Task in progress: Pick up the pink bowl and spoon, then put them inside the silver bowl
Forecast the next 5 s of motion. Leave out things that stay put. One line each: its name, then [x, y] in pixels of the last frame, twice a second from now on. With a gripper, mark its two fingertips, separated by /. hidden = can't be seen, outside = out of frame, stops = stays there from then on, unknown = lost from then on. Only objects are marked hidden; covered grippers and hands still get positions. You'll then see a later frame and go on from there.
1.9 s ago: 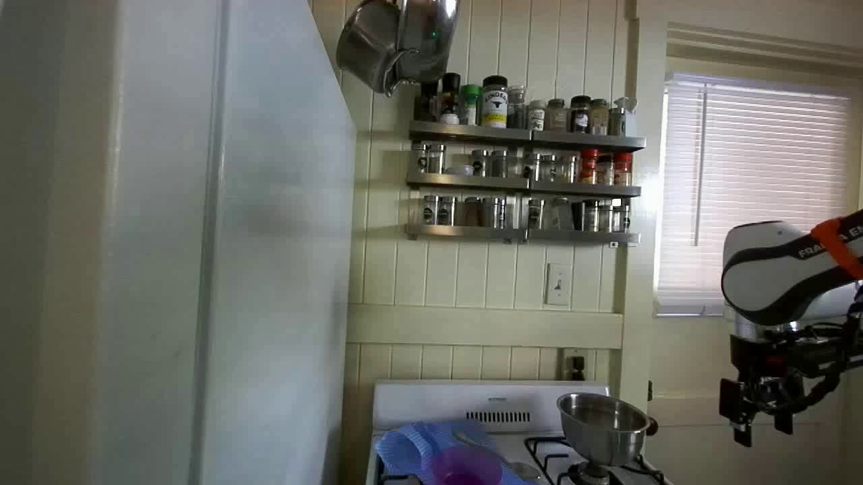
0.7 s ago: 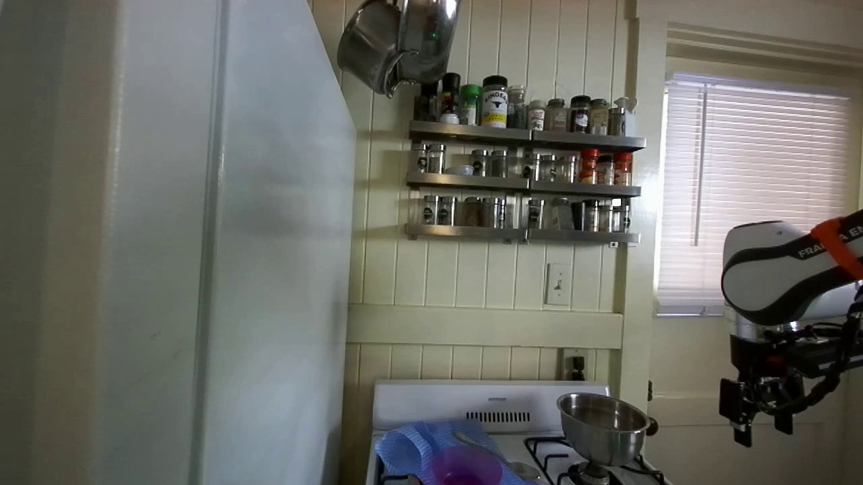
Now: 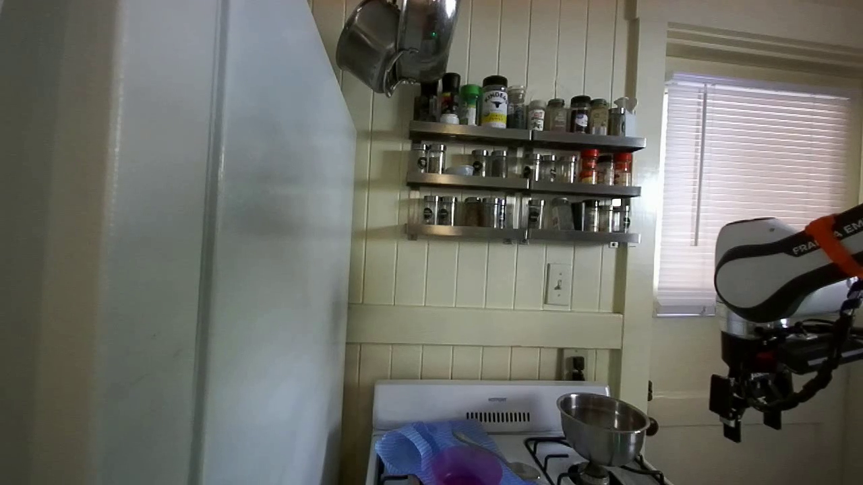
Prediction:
gripper: [770, 427]/[733, 439] [712, 407]/[668, 414] [687, 401]/[642, 407] [664, 401]/[618, 402] [588, 400]/[545, 404] [559, 421]/[521, 430] [553, 421]/[517, 431] [544, 422]/[507, 432] [519, 434]/[478, 446] [525, 456]/[484, 468] [502, 458]/[468, 467]

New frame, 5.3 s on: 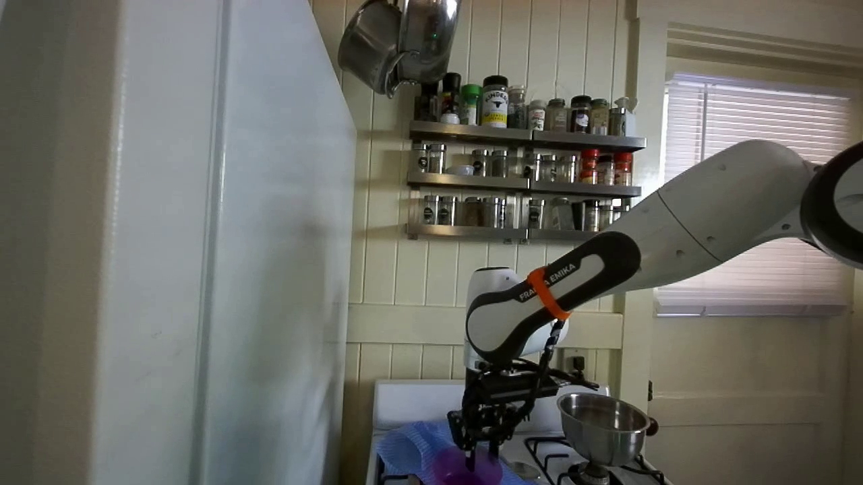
pink bowl: [465, 474] [455, 466] [468, 445] [536, 427] [552, 414] [580, 402] [588, 405] [590, 410] [591, 414] [593, 414] [600, 410]
gripper: [492, 462]/[470, 467] [481, 461]/[479, 462] [495, 433]/[494, 433] [567, 420]/[565, 420] [583, 413]/[581, 413] [610, 403]/[609, 402] [626, 405]/[625, 405] [615, 413]/[614, 412] [613, 422]/[612, 421] [615, 425]/[606, 419] [624, 418]/[594, 395]

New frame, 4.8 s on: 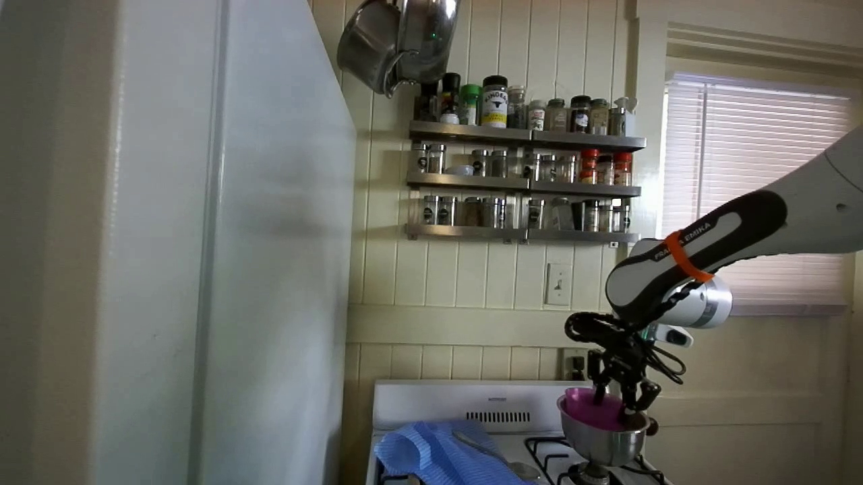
gripper: [620, 422]/[598, 406] [632, 417]/[593, 388] [638, 421]/[599, 393] [639, 420]/[601, 392] [617, 411]/[573, 388] [600, 417]/[551, 403] [593, 421]/[548, 420] [578, 414]/[543, 427] [547, 402]/[526, 423] [527, 420]/[507, 441] [526, 424]/[506, 445]

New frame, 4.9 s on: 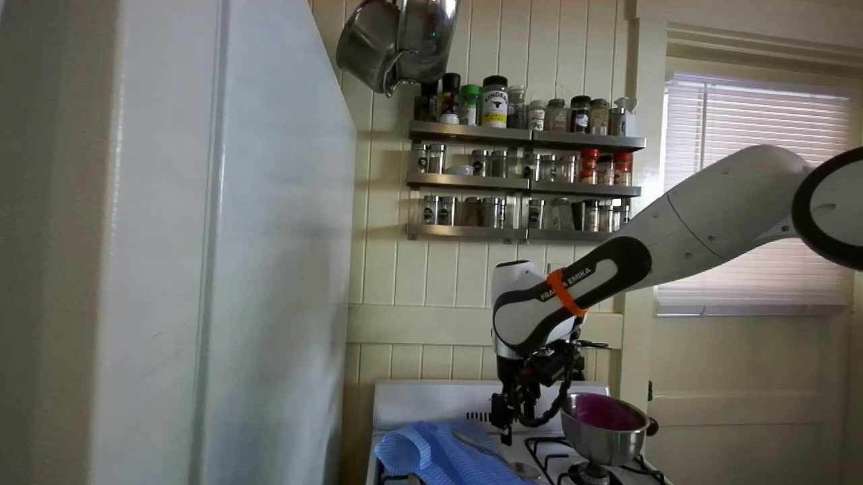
gripper: [528, 421]/[507, 442] [521, 435]/[505, 454] [505, 438]/[492, 453] [501, 438]/[488, 453] [513, 449]/[500, 465] [516, 453]/[506, 465] [514, 449]/[510, 453] [515, 445]/[509, 451] [509, 435]/[496, 453] [509, 441]/[497, 461] [510, 459]/[503, 470]

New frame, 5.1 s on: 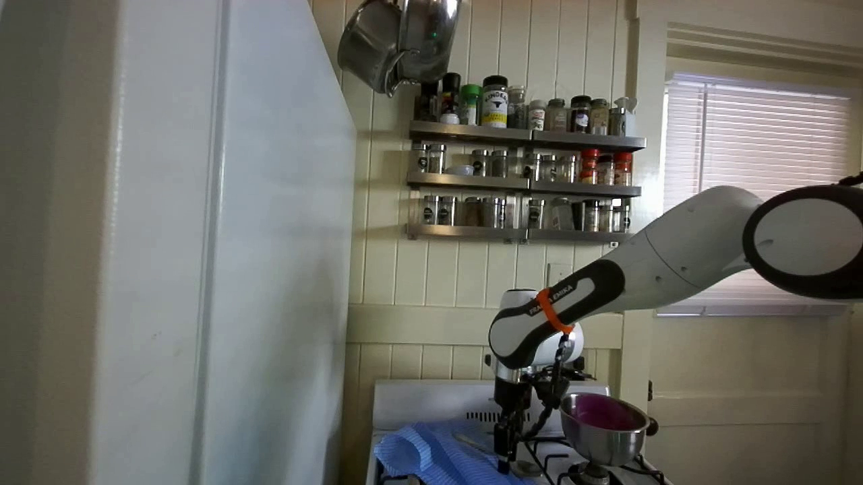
metal spoon: [502, 457] [503, 458] [504, 453] [505, 432] [511, 417] [519, 402] [553, 389] [584, 377] [573, 379] [577, 387] [581, 385]
gripper: [510, 461]/[504, 472] [509, 463]/[506, 468] [508, 463]/[507, 465] [508, 437]/[507, 439] [516, 429]/[514, 431] [521, 407]/[519, 409] [566, 395]/[565, 398] [585, 381]/[583, 384] [569, 379]/[568, 382] [577, 394]/[576, 397] [581, 387]/[580, 390]

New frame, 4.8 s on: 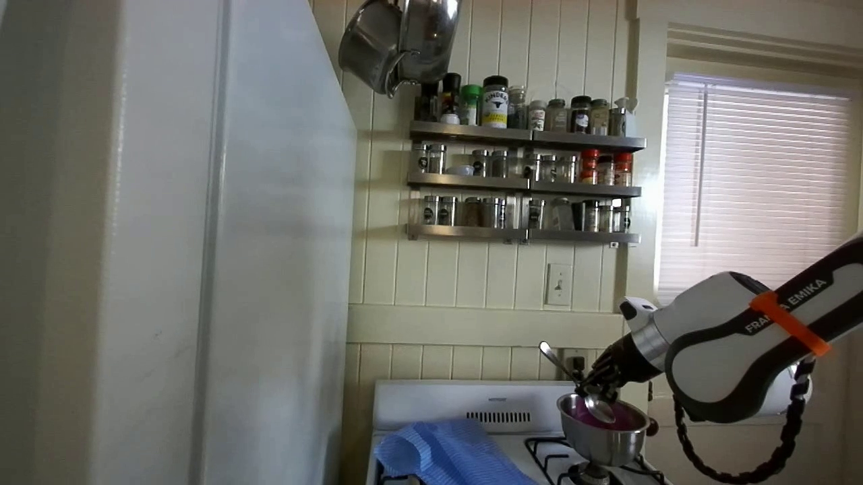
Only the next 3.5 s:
metal spoon: [578, 385] [584, 385] [581, 392] [579, 400] [576, 407] [577, 420] stops
gripper: [577, 390]/[576, 393] [582, 390]/[582, 393] [587, 394]/[586, 397] [576, 405]/[576, 408] [571, 415]/[571, 419] [577, 409]/[579, 429] [571, 368]/[568, 398] [551, 363]/[550, 393]

